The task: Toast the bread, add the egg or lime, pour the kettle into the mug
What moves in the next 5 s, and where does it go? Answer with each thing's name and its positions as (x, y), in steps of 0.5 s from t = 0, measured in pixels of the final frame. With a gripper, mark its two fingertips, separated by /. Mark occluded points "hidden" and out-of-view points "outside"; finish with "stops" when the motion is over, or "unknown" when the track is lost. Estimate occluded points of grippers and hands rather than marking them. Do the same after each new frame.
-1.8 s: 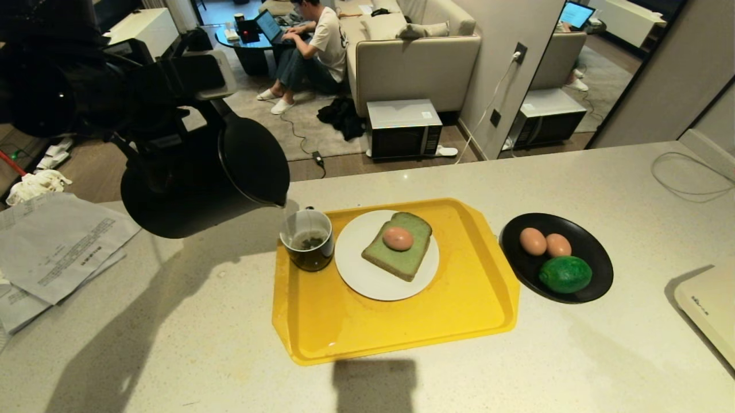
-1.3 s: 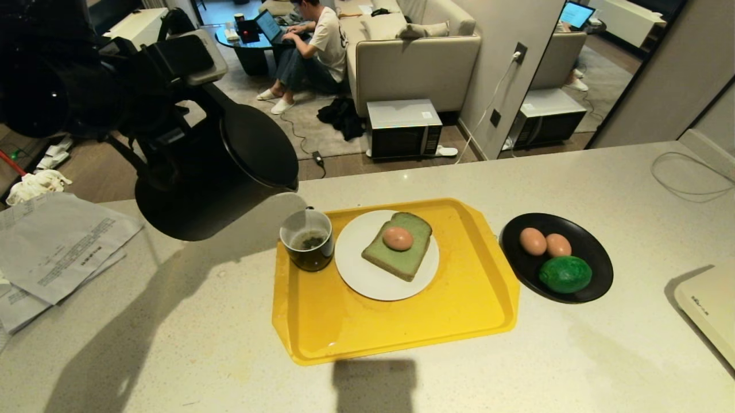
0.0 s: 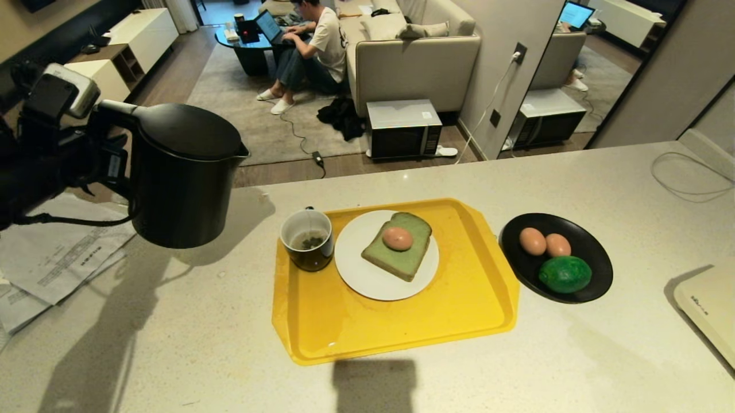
black electric kettle: (180, 173) (202, 181) (225, 192) (226, 204) (221, 207) stops
robot's left gripper: (109, 133)/(125, 139) (135, 145)/(150, 150) (165, 155)/(179, 159) (170, 179)/(183, 182) (162, 184)/(174, 187) (161, 189)/(174, 192) (148, 196)/(186, 204) (124, 206)/(178, 218) (99, 212)/(167, 228) (85, 206)/(139, 220) (75, 126)/(77, 126)

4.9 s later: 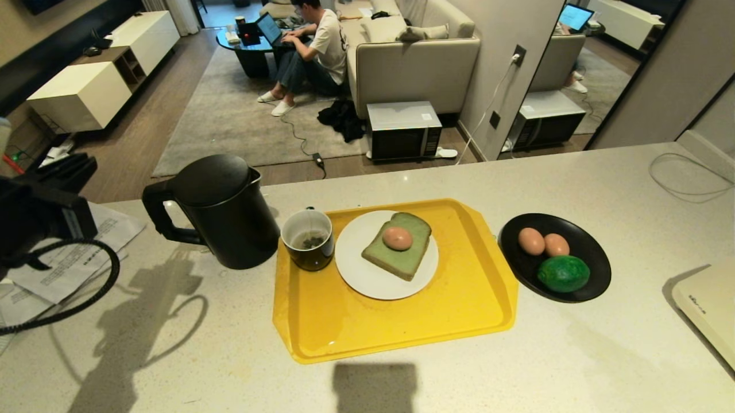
robot's left gripper: (92, 166)/(94, 167) outside outside outside outside outside outside outside outside stops

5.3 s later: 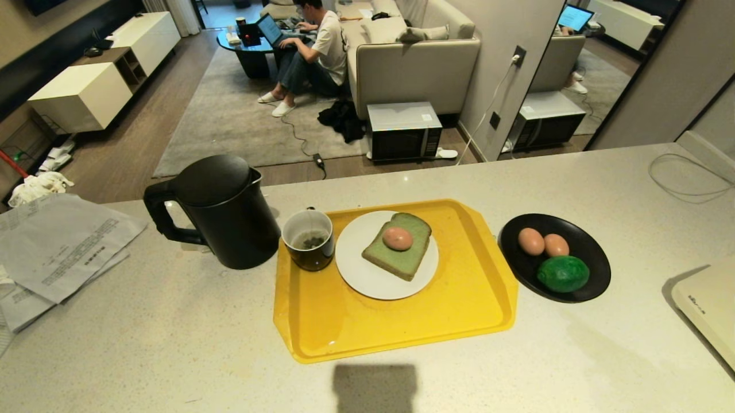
black electric kettle: (222, 211) (222, 211) (222, 211) (222, 211) (222, 211) (222, 211) (222, 211) (230, 209) (238, 207) (314, 194) (333, 190)

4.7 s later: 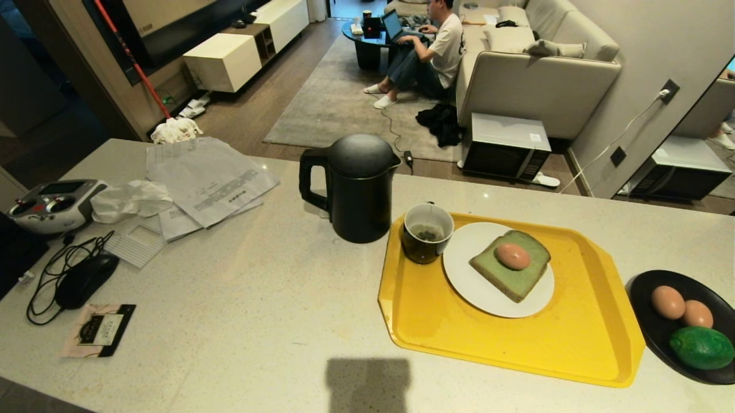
black electric kettle: (355, 187) (313, 192) (300, 193) (300, 193) (300, 193) (300, 193) (299, 191) (297, 185) (296, 184) (296, 184) (295, 189)

